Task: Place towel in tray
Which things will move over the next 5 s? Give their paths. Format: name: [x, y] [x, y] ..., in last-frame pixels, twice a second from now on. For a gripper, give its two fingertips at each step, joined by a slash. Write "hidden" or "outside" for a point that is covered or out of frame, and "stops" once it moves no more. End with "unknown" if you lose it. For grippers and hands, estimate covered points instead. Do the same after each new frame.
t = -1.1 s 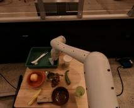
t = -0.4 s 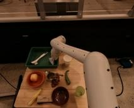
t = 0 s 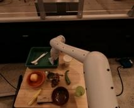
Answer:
grey towel: [52, 60] [51, 60] [49, 59] [49, 59] [49, 59] [49, 58] [49, 58] [50, 61] stops
robot gripper: [52, 60]/[53, 61] [51, 59]/[52, 59] [49, 58]/[50, 58] [49, 57]/[50, 58] [49, 57]/[50, 58] [49, 57]/[50, 57] [49, 57]/[50, 57] [45, 54]/[55, 59] [43, 53]/[57, 59] stops

